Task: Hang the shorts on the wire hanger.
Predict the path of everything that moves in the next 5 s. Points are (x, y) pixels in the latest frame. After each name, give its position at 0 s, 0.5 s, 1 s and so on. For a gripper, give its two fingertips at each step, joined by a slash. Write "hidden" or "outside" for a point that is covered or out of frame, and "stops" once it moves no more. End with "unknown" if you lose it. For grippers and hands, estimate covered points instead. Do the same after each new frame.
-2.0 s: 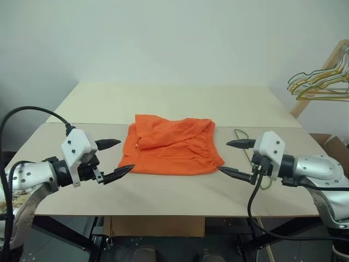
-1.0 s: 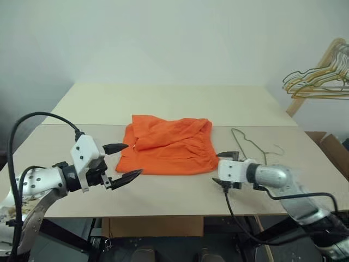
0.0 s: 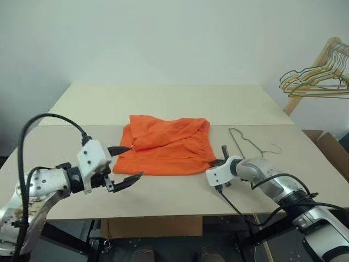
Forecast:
orange shorts: (165, 147) (168, 148) (168, 148) (167, 152) (162, 147) (161, 48) (172, 108) (159, 153) (162, 165) (163, 171) (162, 174)
olive wire hanger: (250, 153) (252, 153) (250, 152) (246, 151) (244, 150) (249, 149) (238, 146) (238, 150) stops
left gripper: (131, 148)/(143, 173) (123, 160)/(129, 184) (126, 156)/(127, 169) (123, 165)/(124, 168) (116, 152)/(117, 154) (104, 28)/(106, 32) (131, 108)/(133, 110) (125, 194)/(127, 198) (126, 212)/(126, 215) (127, 184)/(126, 201) (144, 146)/(146, 165)
right gripper: (209, 163)/(210, 165) (211, 164)/(212, 168) (210, 164)/(211, 167) (211, 168)/(212, 172) (211, 150)/(213, 153) (205, 39)/(207, 42) (218, 110)/(218, 113) (209, 159)/(210, 163) (216, 178)/(218, 182) (237, 177)/(239, 195) (248, 167)/(246, 173)

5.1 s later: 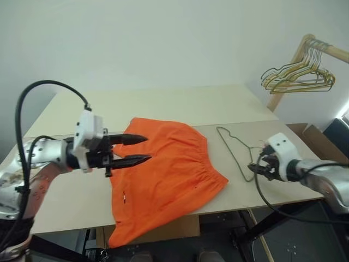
olive wire hanger: (239, 150) (238, 150) (260, 148) (250, 141) (211, 117) (189, 126) (183, 128) (181, 129) (177, 134) (174, 136) (175, 137)
left gripper: (148, 139)/(152, 157) (159, 140)/(162, 158) (158, 144)/(161, 161) (157, 139)/(160, 156) (152, 116)/(158, 135) (155, 128)/(160, 145) (158, 146)/(159, 156) (154, 150)/(155, 152) (148, 149)/(148, 150) (144, 146)/(144, 148) (144, 149)/(145, 150)
right gripper: (250, 164)/(247, 166) (246, 164)/(244, 168) (248, 163)/(248, 165) (248, 168)/(249, 171) (236, 133)/(236, 136) (221, 124)/(222, 126) (216, 123)/(217, 126) (218, 120)/(219, 129) (219, 121)/(220, 144) (214, 130)/(214, 155) (206, 144)/(206, 157)

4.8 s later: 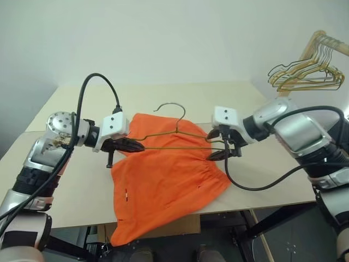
orange shorts: (163, 172) (162, 172) (164, 172) (165, 172) (163, 173) (162, 173) (158, 173) (156, 173) stops
olive wire hanger: (175, 137) (175, 138) (184, 138) (244, 159) (254, 164) (251, 167) (243, 164) (240, 169) (230, 163) (216, 161) (212, 154)
left gripper: (145, 148)/(145, 150) (144, 150)/(145, 152) (148, 144)/(146, 156) (147, 140)/(146, 166) (153, 145)/(151, 173) (154, 149)/(152, 177) (152, 151)/(150, 180) (150, 151)/(148, 180) stops
right gripper: (207, 139)/(206, 159) (206, 151)/(206, 153) (213, 156)/(213, 158) (260, 190)/(261, 192) (264, 196)/(264, 198) (260, 200)/(261, 202) (253, 195)/(253, 197) (254, 203)/(255, 205) (243, 194)/(244, 196) (230, 189)/(231, 191) (223, 181)/(223, 183)

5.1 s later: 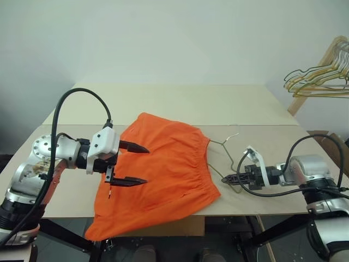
orange shorts: (154, 175) (162, 165) (156, 165) (154, 170) (152, 174) (151, 177) (153, 178) (151, 179) (149, 180) (152, 180) (160, 182)
olive wire hanger: (212, 153) (208, 126) (186, 119) (183, 124) (179, 129) (178, 134) (180, 135) (178, 133) (178, 131) (177, 133) (174, 141)
left gripper: (150, 152)/(148, 182) (152, 148)/(149, 178) (141, 106)/(140, 136) (144, 118)/(143, 137) (147, 131)/(146, 137) (150, 134)/(150, 136) (152, 136)/(152, 138) (149, 136)/(149, 138) (149, 135)/(149, 137) (148, 136)/(148, 138) (144, 143)/(144, 145)
right gripper: (221, 180)/(222, 182) (214, 156)/(215, 158) (207, 147)/(207, 150) (206, 149)/(207, 151) (206, 150)/(206, 153) (210, 149)/(208, 156) (227, 141)/(221, 155) (251, 141)/(239, 155) (210, 172)/(200, 178) (197, 173)/(197, 175) (210, 172)/(210, 174)

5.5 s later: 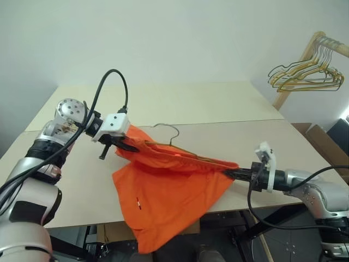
orange shorts: (168, 185) (169, 186) (169, 186) (168, 186) (166, 187) (165, 189) (165, 188) (168, 187) (171, 187) (173, 187) (175, 186)
olive wire hanger: (171, 149) (170, 153) (170, 156) (171, 159) (171, 161) (171, 159) (173, 155) (180, 156) (184, 159) (188, 162) (189, 159)
left gripper: (139, 150)/(139, 152) (139, 154)/(139, 156) (141, 155)/(141, 157) (141, 155)/(141, 158) (143, 154)/(143, 157) (143, 153)/(143, 156) (142, 140)/(140, 157) (135, 133)/(134, 154) (131, 134)/(132, 147) (128, 134)/(130, 140) (128, 142)/(131, 147)
right gripper: (223, 171)/(224, 173) (221, 167)/(220, 171) (211, 161)/(208, 171) (190, 149)/(185, 165) (170, 146)/(163, 165) (168, 157)/(167, 159) (170, 152)/(170, 154) (179, 154)/(178, 156) (184, 157)/(184, 160) (190, 161)/(190, 164) (189, 156)/(189, 159)

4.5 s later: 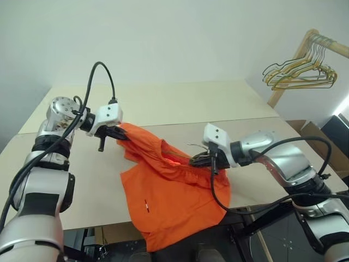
orange shorts: (173, 187) (175, 186) (181, 180) (181, 179) (179, 179) (180, 179) (179, 179) (178, 179) (178, 178) (187, 176) (196, 172)
olive wire hanger: (188, 162) (189, 159) (195, 150) (190, 144) (189, 145) (193, 147) (189, 145) (189, 145) (190, 143) (212, 139) (234, 134)
left gripper: (128, 134)/(130, 140) (128, 142)/(131, 147) (134, 133)/(130, 152) (158, 124)/(153, 150) (160, 142)/(159, 145) (161, 143)/(161, 145) (156, 144)/(156, 146) (157, 144)/(157, 146) (158, 145)/(158, 147) (160, 107)/(162, 132) (164, 80)/(169, 108)
right gripper: (190, 161)/(190, 164) (189, 156)/(189, 159) (195, 147)/(194, 150) (191, 140)/(190, 143) (190, 142)/(189, 145) (198, 135)/(196, 150) (236, 142)/(230, 165) (221, 154)/(212, 171) (215, 165)/(214, 167) (228, 170)/(227, 172) (240, 172)/(239, 174)

